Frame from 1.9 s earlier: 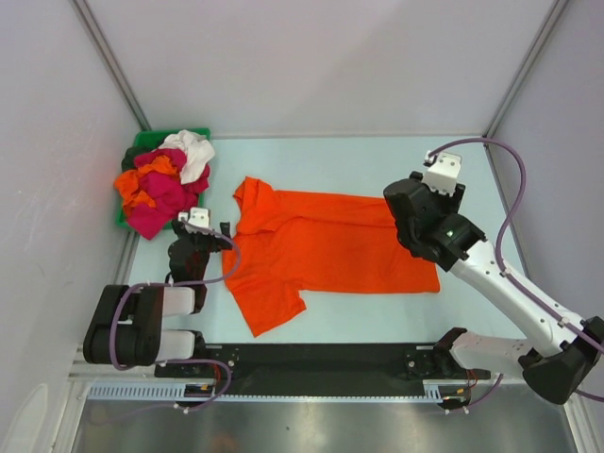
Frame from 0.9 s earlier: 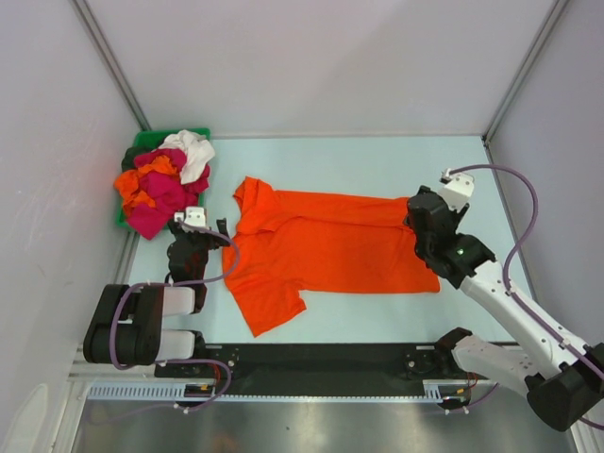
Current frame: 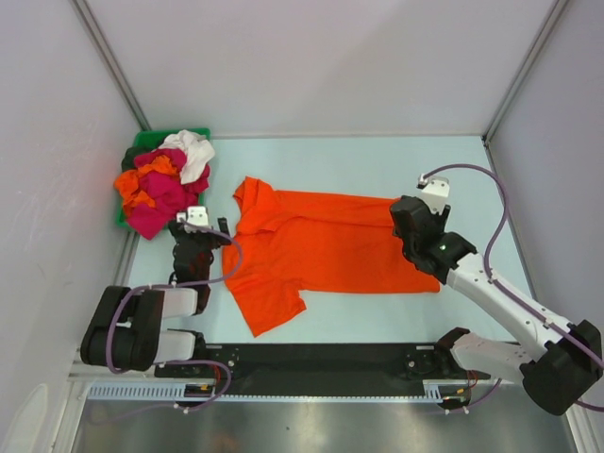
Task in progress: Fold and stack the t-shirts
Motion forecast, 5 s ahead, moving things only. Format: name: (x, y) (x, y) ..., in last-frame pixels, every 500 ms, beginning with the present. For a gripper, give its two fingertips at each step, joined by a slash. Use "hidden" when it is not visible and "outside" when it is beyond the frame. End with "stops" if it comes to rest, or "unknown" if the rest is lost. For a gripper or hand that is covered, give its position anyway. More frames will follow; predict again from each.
robot's left gripper: (191, 218)/(222, 217) (221, 208)/(254, 202) (230, 286)/(262, 277) (255, 319)/(278, 311) (258, 330)/(272, 320) (251, 334)/(268, 323) (266, 326)/(266, 326) (293, 288)/(293, 288) (281, 281)/(281, 281) (276, 282)/(276, 282) (275, 283)/(275, 283)
robot's right gripper: (407, 220)/(429, 225) (402, 212)/(424, 217) (402, 216)/(424, 220) (396, 225)/(418, 229) (394, 231)/(416, 234) (392, 234)/(414, 237) (395, 235)/(417, 238) (409, 252)/(428, 260) (415, 278)/(432, 289) (427, 282)/(441, 294) (430, 285)/(441, 295)

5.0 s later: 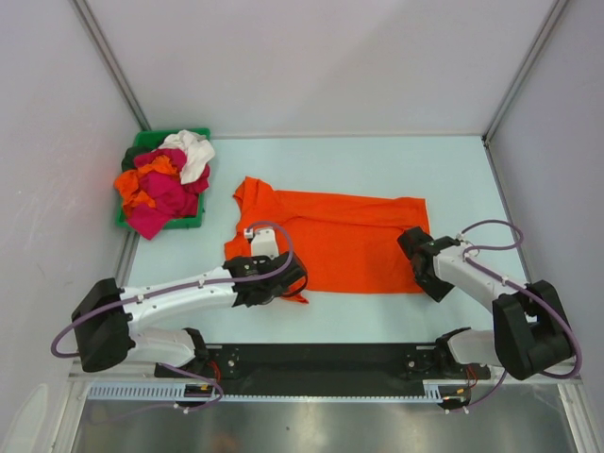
orange t-shirt: (324, 243) (324, 243) (324, 243) (323, 241) (321, 240) (320, 237) (322, 230) (324, 226) (325, 223) stops
robot's left gripper: (274, 283)/(274, 283) (274, 283)/(274, 283) (274, 283)/(274, 283) (273, 282)/(273, 282) (264, 280)/(264, 280) (247, 279)/(247, 279) (245, 244)/(245, 244) (240, 223)/(240, 223) (243, 207)/(243, 207) stops
robot's right gripper: (430, 287)/(440, 296) (430, 289)/(437, 295) (431, 289)/(432, 290) (429, 289)/(429, 289) (432, 270)/(432, 270) (444, 265)/(444, 265) (442, 250)/(442, 250) (442, 239)/(442, 239) (432, 217)/(432, 217) (429, 212)/(429, 212) (427, 211)/(427, 211)

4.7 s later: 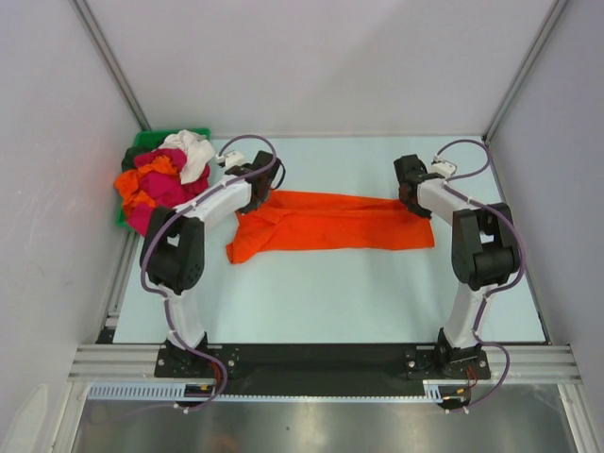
robot's left gripper: (240, 207)/(240, 207) (243, 205)/(245, 204) (231, 202)/(252, 191) (237, 225)/(262, 215) (242, 230)/(266, 221) (243, 229)/(267, 220) (237, 237)/(256, 227) (232, 236)/(255, 223) (237, 235)/(257, 225) (249, 210)/(269, 202) (265, 216)/(284, 210)
robot's right gripper: (429, 213)/(429, 213) (425, 211)/(425, 211) (418, 190)/(435, 200) (394, 224)/(409, 231) (395, 217)/(409, 223) (375, 208)/(391, 214) (333, 200)/(349, 202) (311, 211)/(328, 210) (296, 213)/(313, 210) (323, 227)/(339, 226) (335, 229)/(350, 228)

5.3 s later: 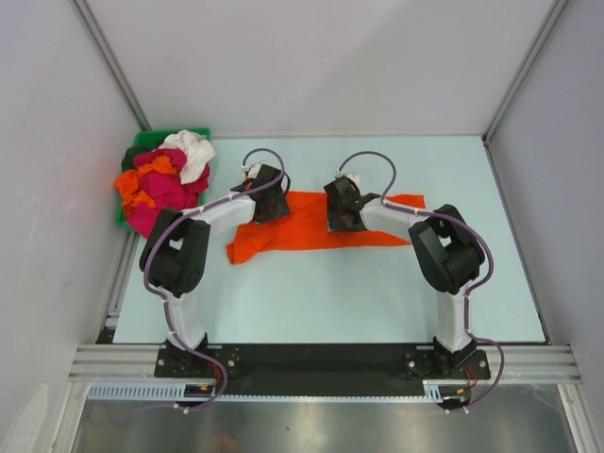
robot's left gripper: (269, 218)/(284, 213) (274, 215)/(279, 214) (268, 217)/(283, 210) (273, 221)/(280, 217) (277, 211)/(277, 211) (278, 194)/(279, 194) (262, 195)/(288, 184) (268, 206)/(270, 205) (271, 203)/(274, 202) (282, 185)/(285, 184) (267, 166)/(284, 159)

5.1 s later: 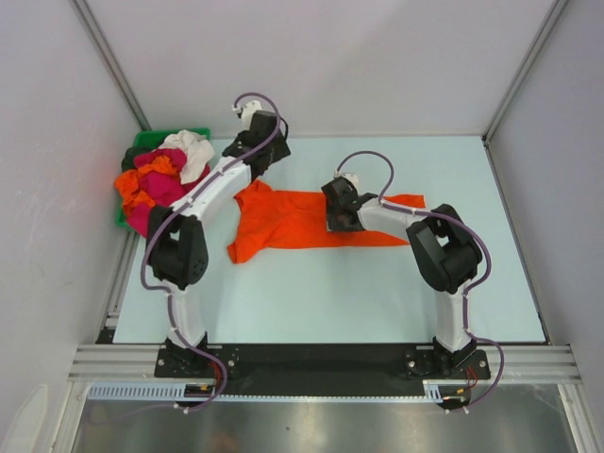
robot's left gripper: (266, 157)/(282, 150) (259, 205)/(271, 201) (264, 217)/(275, 213) (262, 218)/(274, 213) (259, 216)/(270, 211) (259, 216)/(270, 211) (258, 215)/(272, 208) (257, 202)/(278, 194) (258, 216)/(278, 210) (260, 222)/(277, 217) (263, 226)/(274, 223)
robot's right gripper: (333, 227)/(349, 227) (317, 214)/(333, 214) (332, 213)/(346, 214) (335, 211)/(349, 214) (365, 205)/(379, 211) (396, 211)/(410, 218) (406, 211)/(421, 221) (396, 192)/(420, 202) (404, 218)/(428, 228) (408, 224)/(425, 232) (409, 225)/(420, 230)

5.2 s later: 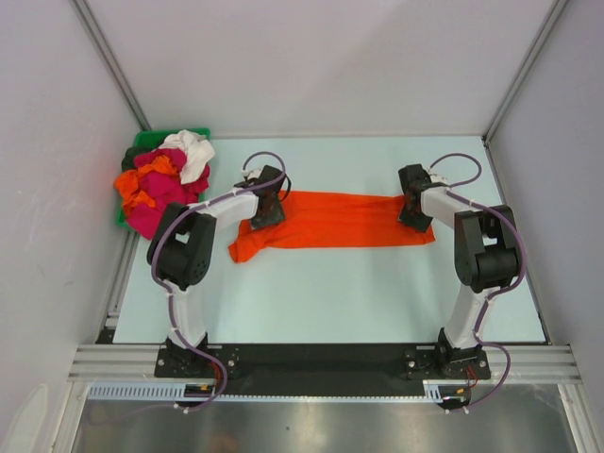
orange t-shirt: (327, 219) (327, 219) (325, 221) (324, 224) (323, 229) (320, 236) (325, 237) (329, 241) (325, 241) (325, 245) (325, 246)
robot's left gripper: (262, 227)/(277, 222) (270, 224)/(270, 224) (270, 224)/(270, 224) (273, 220)/(273, 220) (282, 207)/(282, 207) (293, 196)/(293, 196) (323, 199)/(323, 199) (336, 205)/(338, 205) (308, 181)/(332, 182) (300, 173)/(322, 173) (307, 195)/(311, 195)
robot's right gripper: (409, 226)/(420, 230) (408, 226)/(418, 231) (409, 230)/(409, 230) (397, 249)/(397, 249) (377, 275)/(377, 275) (347, 298)/(347, 298) (328, 308)/(328, 308) (302, 319)/(302, 319) (299, 305)/(323, 297) (325, 237)/(343, 237) (353, 209)/(353, 209)

